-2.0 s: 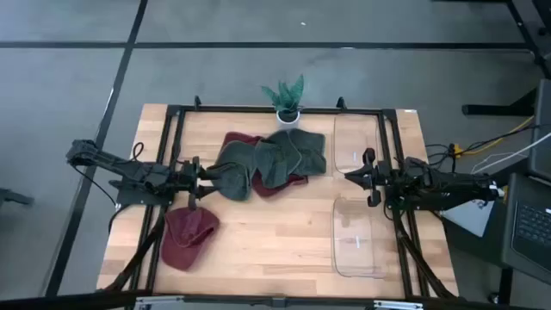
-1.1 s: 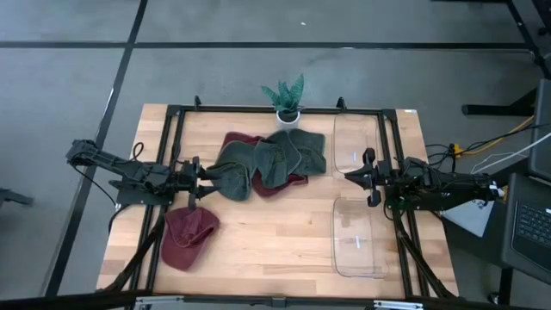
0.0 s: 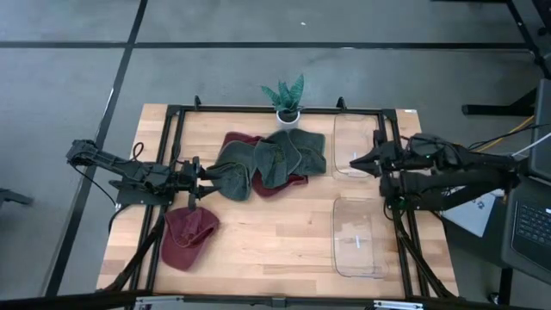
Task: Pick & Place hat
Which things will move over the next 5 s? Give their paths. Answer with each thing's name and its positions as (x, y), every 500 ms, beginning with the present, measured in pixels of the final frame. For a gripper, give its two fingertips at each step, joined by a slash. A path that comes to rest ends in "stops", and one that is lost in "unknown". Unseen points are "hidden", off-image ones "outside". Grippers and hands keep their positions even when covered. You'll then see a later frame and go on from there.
robot's right gripper: (348, 165)/(348, 164) (332, 174)/(332, 172) (316, 195)/(316, 193) (288, 201)/(288, 199) (286, 201)/(286, 200) (277, 170)/(277, 168) (277, 171)/(277, 169) (281, 170)/(279, 160) (275, 176)/(274, 160) (266, 183)/(271, 169) (259, 174)/(269, 165)

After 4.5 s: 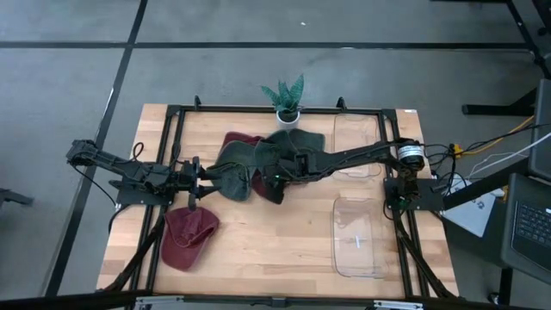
dark green cap: (276, 158) (276, 158) (276, 158) (276, 159) (276, 160) (281, 157) (286, 159) (305, 152) (323, 146) (358, 138) (365, 139)
robot's right gripper: (266, 183)/(271, 169) (259, 174)/(269, 165) (261, 171)/(269, 165) (263, 173)/(263, 172) (255, 163)/(255, 163) (267, 164)/(267, 164) (295, 157)/(295, 157) (316, 153)/(316, 153) (329, 137)/(329, 137) (361, 124)/(362, 123) (373, 123)/(373, 122)

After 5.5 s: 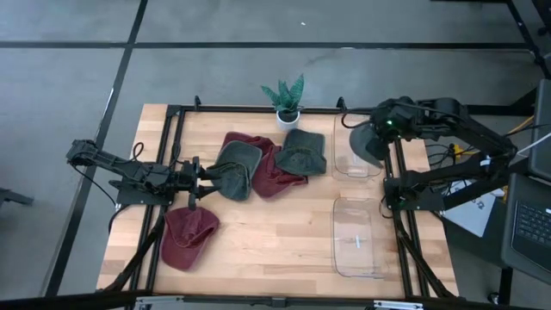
dark green cap: (369, 142) (376, 146) (375, 145) (355, 143) (346, 142) (371, 146) (368, 149) (348, 149) (335, 146) (337, 143) (347, 145)
robot's right gripper: (376, 128)/(376, 128) (384, 134)/(385, 134) (384, 137)/(384, 137) (360, 129)/(360, 129) (355, 128)/(356, 127) (386, 135)/(386, 135) (378, 142)/(379, 142) (349, 142)/(349, 142) (327, 141)/(327, 140) (334, 136)/(335, 135) (350, 142)/(350, 142)

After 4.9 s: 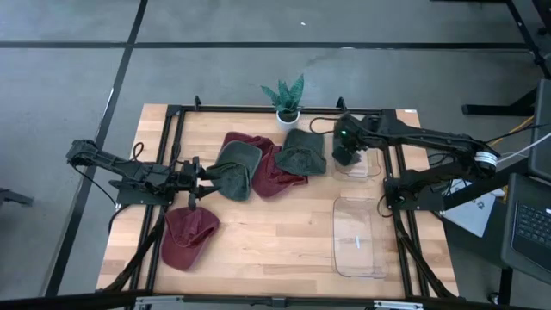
robot's right gripper: (346, 141)/(347, 140) (347, 142)/(347, 142) (333, 142)/(336, 137) (349, 147)/(351, 134) (347, 158)/(348, 145) (350, 169)/(351, 155) (352, 176)/(351, 162) (329, 180)/(327, 166) (303, 183)/(302, 170) (296, 174)/(296, 161) (298, 177)/(298, 165)

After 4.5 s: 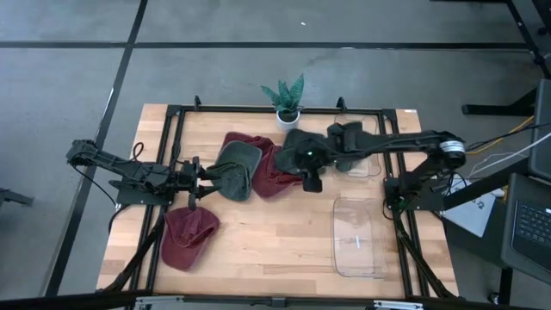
dark green cap: (302, 153) (302, 154) (303, 155) (303, 156) (294, 160) (282, 162) (270, 163) (260, 159) (256, 145) (262, 128) (288, 120)
robot's right gripper: (296, 174)/(296, 161) (298, 177)/(298, 165) (298, 174)/(299, 163) (299, 170)/(300, 170) (289, 166)/(289, 166) (274, 165)/(275, 165) (263, 163)/(263, 163) (251, 157)/(251, 157) (253, 140)/(253, 140) (264, 119)/(264, 119) (287, 112)/(287, 112)

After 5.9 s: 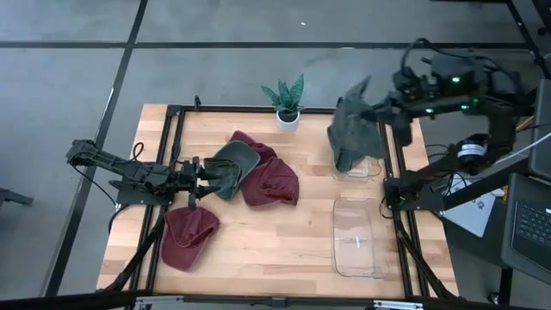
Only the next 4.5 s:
dark green cap: (357, 123) (387, 124) (402, 134) (405, 140) (402, 139) (399, 136) (391, 137) (378, 139) (376, 138) (370, 138)
robot's right gripper: (362, 114)/(362, 114) (395, 117)/(395, 117) (409, 129)/(409, 129) (410, 136)/(410, 136) (405, 135)/(405, 135) (403, 127)/(403, 127) (390, 130)/(390, 130) (374, 132)/(374, 132) (372, 135)/(372, 134) (376, 131)/(376, 131)

